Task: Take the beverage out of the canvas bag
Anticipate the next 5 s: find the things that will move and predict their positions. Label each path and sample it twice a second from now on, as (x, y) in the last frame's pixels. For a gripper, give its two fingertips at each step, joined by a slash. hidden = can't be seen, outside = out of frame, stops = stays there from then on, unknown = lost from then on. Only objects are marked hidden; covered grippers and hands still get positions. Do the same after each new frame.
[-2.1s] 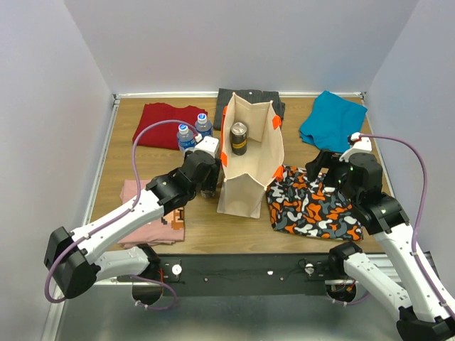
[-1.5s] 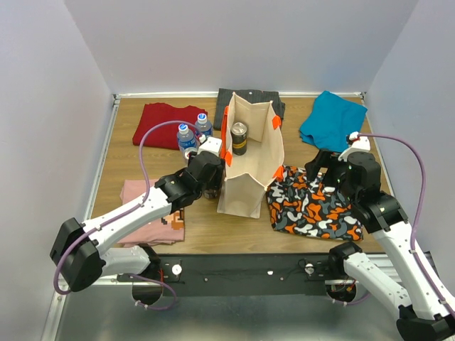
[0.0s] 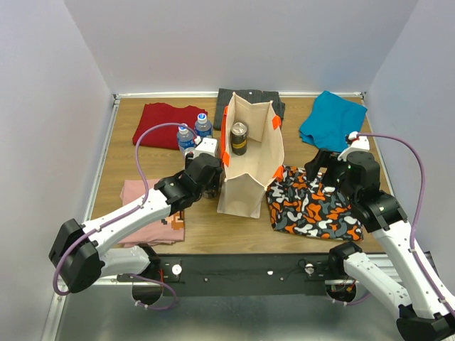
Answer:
robot's left gripper: (199, 172)/(215, 175) (198, 170)/(217, 173) (192, 158)/(214, 160) (210, 131)/(236, 139) (250, 127)/(272, 140) (246, 126)/(268, 135) (234, 126)/(256, 133) (229, 127)/(252, 133) stops

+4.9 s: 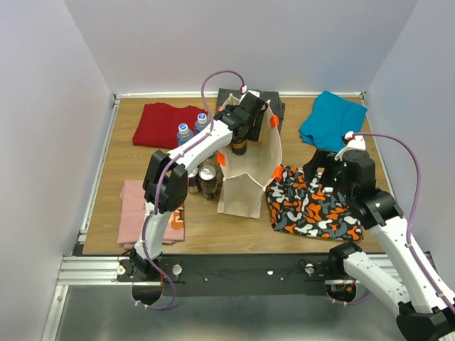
black can with yellow band: (239, 139) (239, 139) (239, 139) (240, 139) (240, 140) (240, 144) (241, 147) (244, 147) (246, 144) (250, 143) (254, 143)
robot's left gripper: (230, 131)/(250, 135) (230, 131)/(249, 135) (230, 132)/(248, 136) (232, 133)/(246, 136) (232, 134)/(247, 137) (232, 139)/(246, 142) (233, 138)/(247, 142) (236, 138)/(250, 142) (238, 134)/(253, 140) (242, 129)/(257, 136) (245, 130)/(258, 138)

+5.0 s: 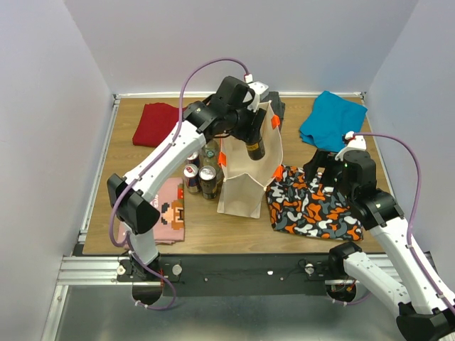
black can with yellow band: (254, 143) (252, 146) (244, 142) (243, 133) (237, 132) (226, 130) (205, 134) (187, 147) (175, 160) (173, 173) (175, 180)
robot's left gripper: (245, 130)/(258, 138) (243, 132)/(255, 143) (234, 129)/(249, 136) (230, 117)/(247, 123) (226, 119)/(243, 126) (207, 118)/(225, 125) (185, 124)/(204, 131) (169, 138)/(188, 144) (156, 151)/(176, 156) (157, 165)/(176, 169) (160, 171)/(179, 175)

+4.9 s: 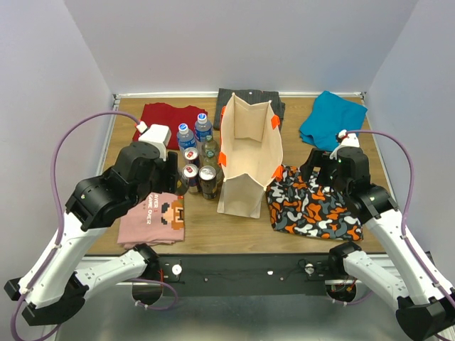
black can with yellow band: (174, 180) (177, 183) hidden hidden hidden hidden (194, 194) stops
robot's left gripper: (159, 171)/(178, 175) (162, 176)/(181, 179) (168, 177)/(186, 180) (178, 184)/(196, 187) (181, 189)/(198, 192) (187, 189)/(204, 192) (184, 190)/(200, 192) (186, 190)/(202, 191) (185, 190)/(202, 192) (184, 186)/(205, 188) (184, 184)/(206, 186)

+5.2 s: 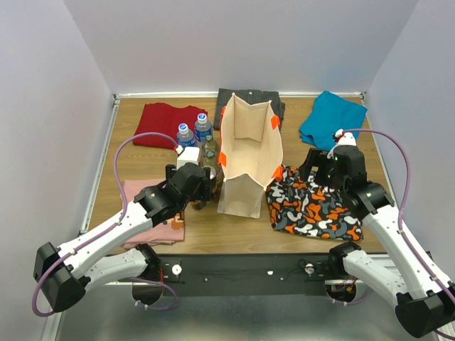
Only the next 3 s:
robot's left gripper: (184, 184)/(207, 186) (180, 180)/(206, 182) (168, 169)/(194, 169) (158, 153)/(184, 152) (149, 146)/(173, 143) (150, 136)/(174, 134) (148, 135)/(173, 134)

